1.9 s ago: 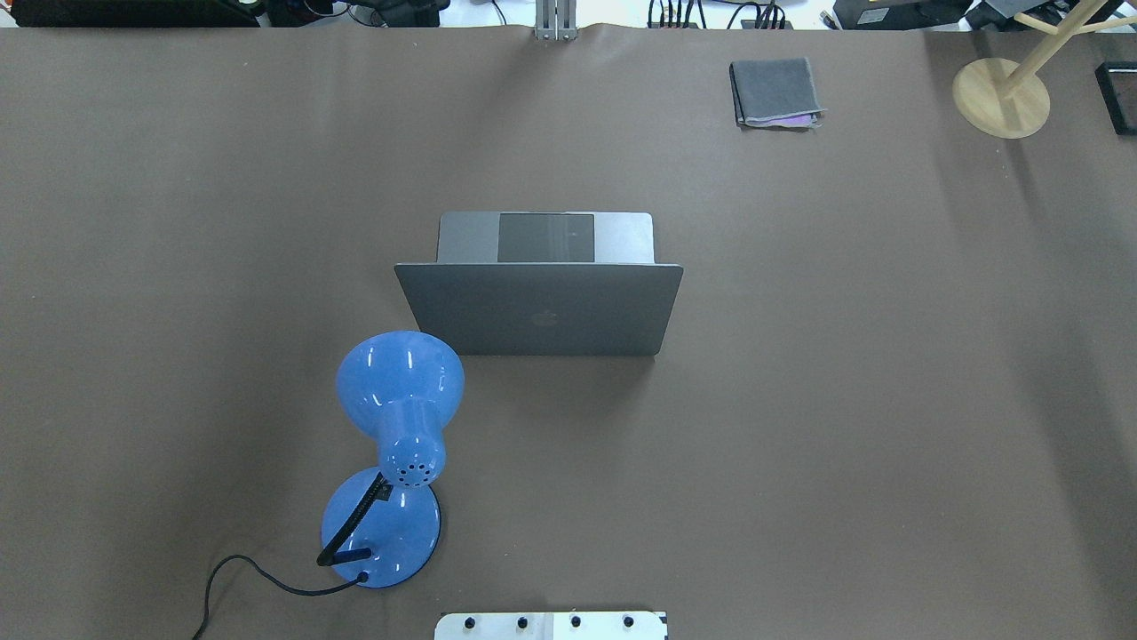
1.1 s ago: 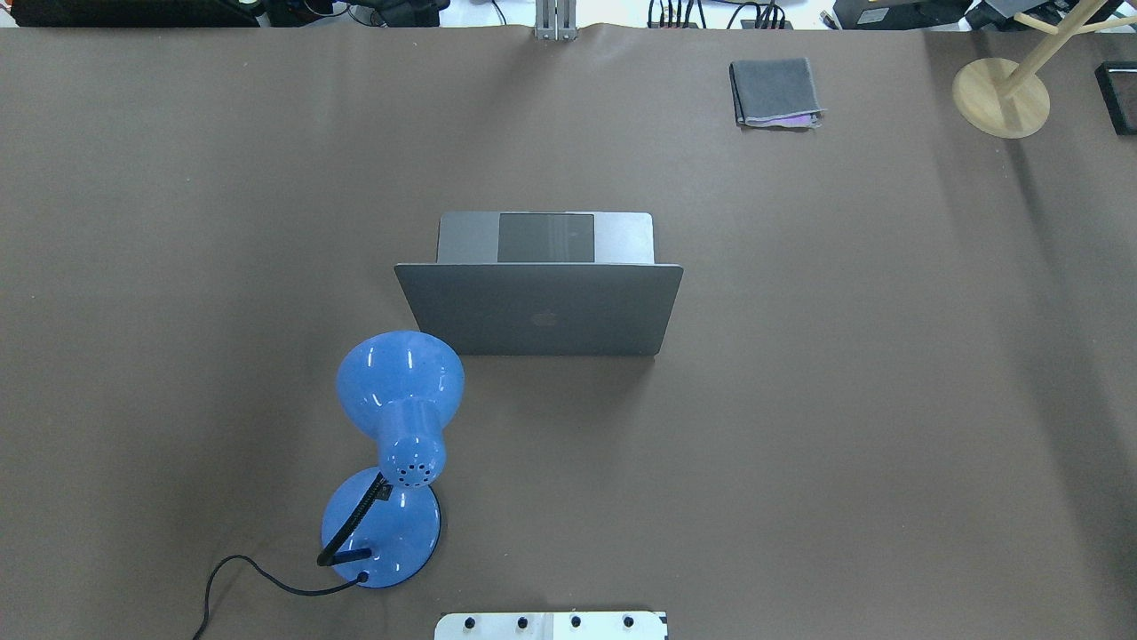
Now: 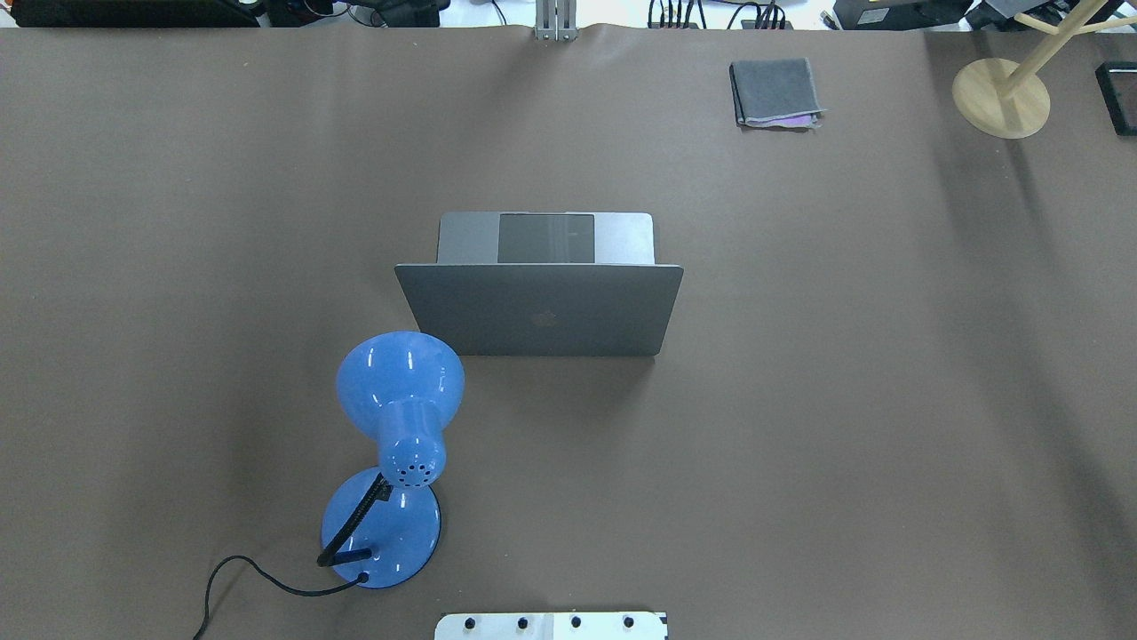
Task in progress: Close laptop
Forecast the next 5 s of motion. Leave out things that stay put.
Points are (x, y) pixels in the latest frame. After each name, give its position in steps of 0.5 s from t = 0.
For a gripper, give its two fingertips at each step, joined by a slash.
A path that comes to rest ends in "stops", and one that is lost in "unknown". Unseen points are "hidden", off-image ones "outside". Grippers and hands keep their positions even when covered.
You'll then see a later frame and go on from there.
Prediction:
robot's left gripper: outside (14, 150)/(66, 171) (122, 193)/(175, 204) (218, 238)/(234, 239) (311, 290)/(311, 290) (368, 300)/(368, 300) (403, 304)/(403, 304) (422, 310)/(422, 310) (433, 305)/(433, 305) (440, 296)/(440, 296) (451, 272)/(451, 272)
robot's right gripper: outside (1063, 252)/(1132, 255) (950, 286)/(1020, 300) (901, 326)/(922, 332) (825, 348)/(825, 348) (748, 384)/(748, 384) (703, 397)/(703, 397) (676, 355)/(676, 355) (662, 301)/(662, 301) (645, 276)/(645, 276) (643, 256)/(643, 256)

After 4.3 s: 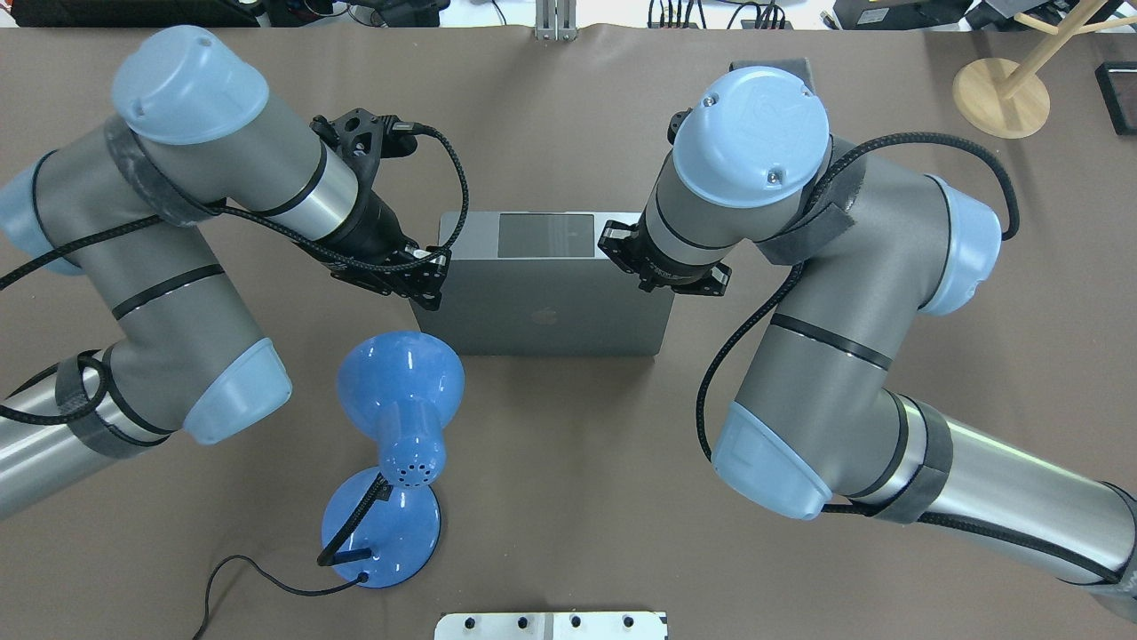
robot's left gripper: (436, 302)/(436, 302) (444, 284)/(444, 284) (456, 249)/(456, 249) (452, 216)/(452, 216) (456, 196)/(456, 196) (451, 189)/(451, 189) (451, 192)/(451, 192) (453, 207)/(453, 207) (455, 215)/(455, 215) (462, 200)/(462, 200) (390, 167)/(408, 171)
robot's right gripper: (648, 283)/(648, 283) (644, 263)/(644, 263) (636, 242)/(636, 242) (628, 223)/(628, 223) (621, 204)/(621, 204) (612, 197)/(612, 197) (613, 199)/(613, 199) (611, 209)/(611, 209) (609, 216)/(609, 216) (623, 191)/(623, 191) (751, 147)/(760, 149)

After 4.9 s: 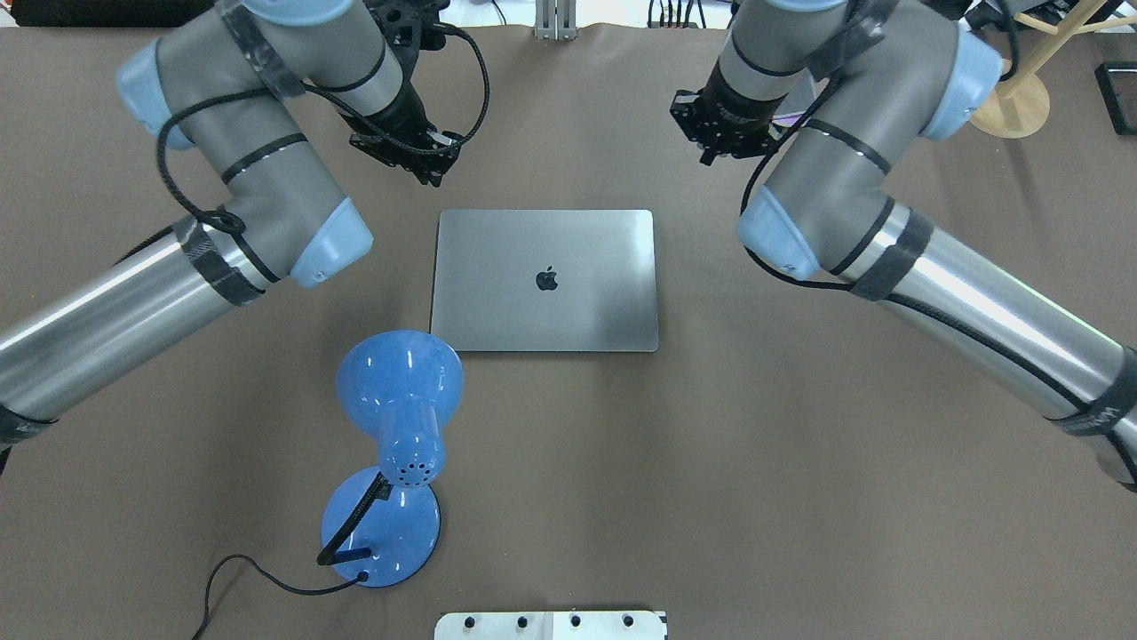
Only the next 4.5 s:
robot's left gripper: (428, 179)/(434, 180) (208, 114)/(272, 137) outside outside outside outside outside outside outside outside
robot's right gripper: (708, 158)/(709, 159) (887, 148)/(941, 155) outside outside outside outside outside stops

